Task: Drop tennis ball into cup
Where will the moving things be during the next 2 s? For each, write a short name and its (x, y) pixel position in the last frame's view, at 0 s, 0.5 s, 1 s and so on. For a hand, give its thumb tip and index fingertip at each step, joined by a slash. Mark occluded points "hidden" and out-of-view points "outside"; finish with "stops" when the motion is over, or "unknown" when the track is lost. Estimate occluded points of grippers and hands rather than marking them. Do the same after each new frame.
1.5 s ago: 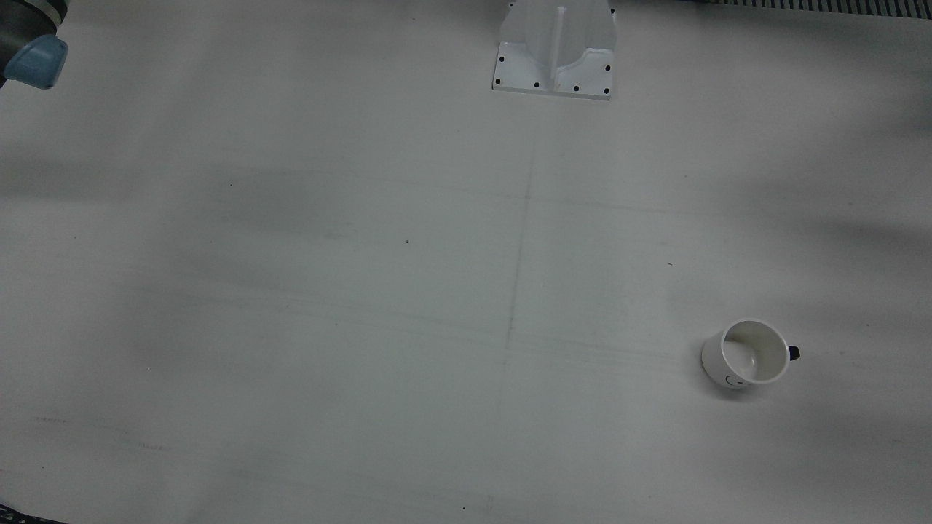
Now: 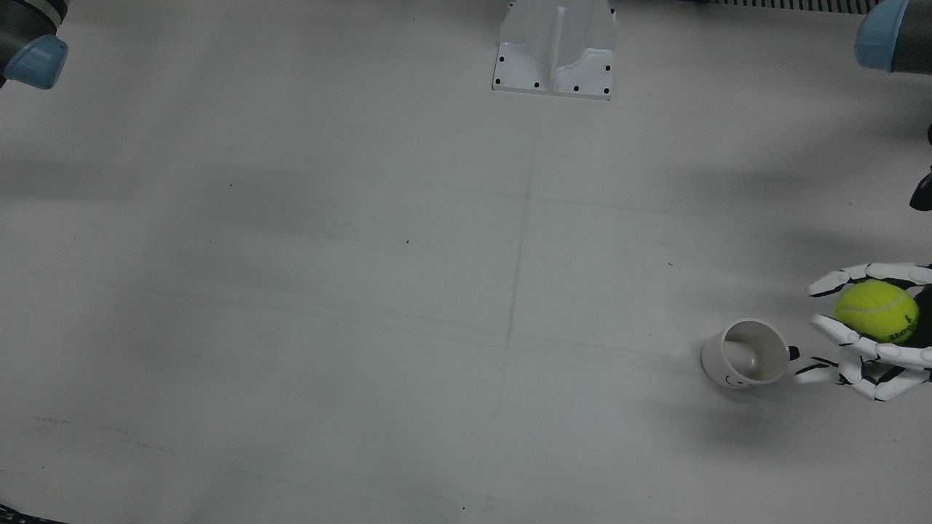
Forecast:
yellow tennis ball: (877, 313) (838, 313) (806, 323) (779, 340) (752, 356)
five-fingered robot hand: (811, 293)/(814, 319) (779, 292)/(777, 318) (776, 287)/(787, 344) (792, 280)/(826, 387) (808, 273)/(865, 430)

